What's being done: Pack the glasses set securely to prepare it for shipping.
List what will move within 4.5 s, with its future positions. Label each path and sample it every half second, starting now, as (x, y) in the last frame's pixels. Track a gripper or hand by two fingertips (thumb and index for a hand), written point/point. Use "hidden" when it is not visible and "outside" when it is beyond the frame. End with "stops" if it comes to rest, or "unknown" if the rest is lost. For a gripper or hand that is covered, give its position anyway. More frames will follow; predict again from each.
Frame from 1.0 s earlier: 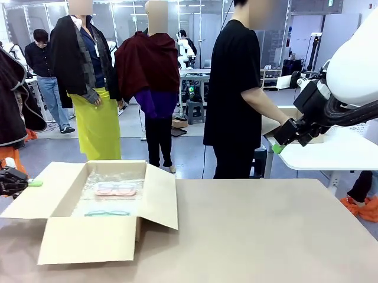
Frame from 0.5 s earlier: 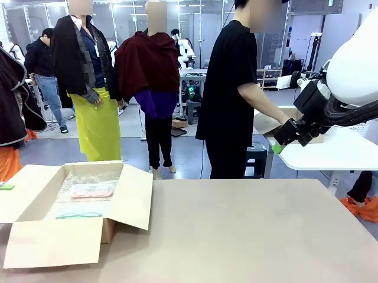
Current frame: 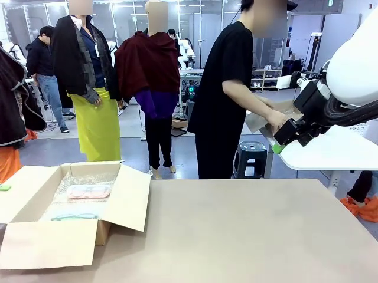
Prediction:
open cardboard box with only bubble wrap: (281, 120) (278, 108) (242, 119) (210, 143) (188, 181) (182, 203) (183, 205) stops
hand on the left: (291, 119)/(289, 130) (282, 103)/(288, 114) (234, 112)/(240, 125) (159, 131)/(139, 147) (147, 138)/(135, 141) (145, 153)/(139, 146) (145, 154)/(143, 151) (146, 155)/(150, 158) (185, 162)/(180, 166) (234, 158)/(229, 163)
hand on the right: (280, 105)/(285, 108) (282, 90)/(288, 93) (271, 95)/(278, 104) (248, 122)/(255, 130) (218, 145)/(227, 152) (211, 162)/(219, 168) (224, 163)/(231, 168) (245, 162)/(250, 168) (249, 149)/(248, 154) outside
robot's left gripper: (9, 189)/(9, 190) (9, 189)/(9, 190) (6, 183)/(9, 195) (1, 176)/(5, 190) outside outside outside outside/(6, 133) (26, 140)/(28, 134) (31, 160)/(32, 154)

